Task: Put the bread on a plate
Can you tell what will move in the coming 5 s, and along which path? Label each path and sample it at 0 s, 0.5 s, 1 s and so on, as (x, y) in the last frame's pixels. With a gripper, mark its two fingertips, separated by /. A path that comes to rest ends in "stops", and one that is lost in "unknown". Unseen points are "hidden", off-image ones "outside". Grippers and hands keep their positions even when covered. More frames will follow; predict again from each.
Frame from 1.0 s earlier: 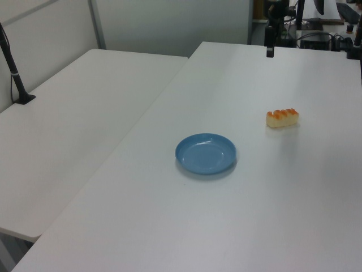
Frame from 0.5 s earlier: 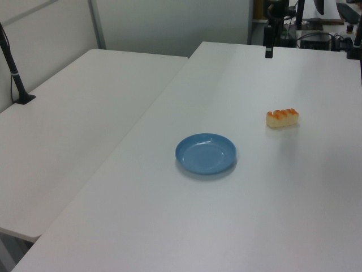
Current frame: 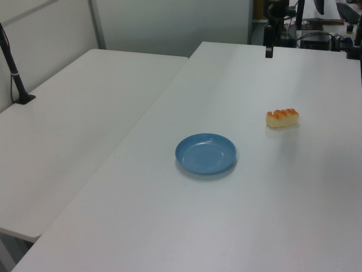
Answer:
bread roll with orange top: (282, 118) (282, 118) (282, 118) (282, 118) (282, 118) (282, 118) (282, 118) (278, 105) (270, 81) (258, 75) (242, 90)
gripper: (276, 48)/(269, 58) (276, 48)/(269, 59) (278, 56)/(271, 67) (279, 84)/(281, 96) (281, 98)/(288, 111) (279, 107)/(288, 121) (279, 116)/(285, 125) (277, 111)/(279, 116) (270, 77)/(272, 82) (259, 76)/(260, 81) (242, 95)/(240, 101)

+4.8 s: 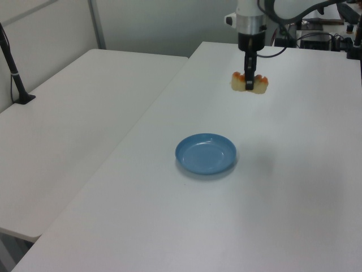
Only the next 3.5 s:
bread roll with orange top: (249, 83) (233, 99) (216, 115) (212, 121) (207, 137) (201, 156) stops
gripper: (251, 84)/(250, 89) (234, 102)/(232, 107) (218, 116)/(214, 122) (215, 120)/(210, 126) (214, 129)/(204, 141) (214, 127)/(200, 141) (225, 95)/(213, 109) (247, 60)/(237, 73)

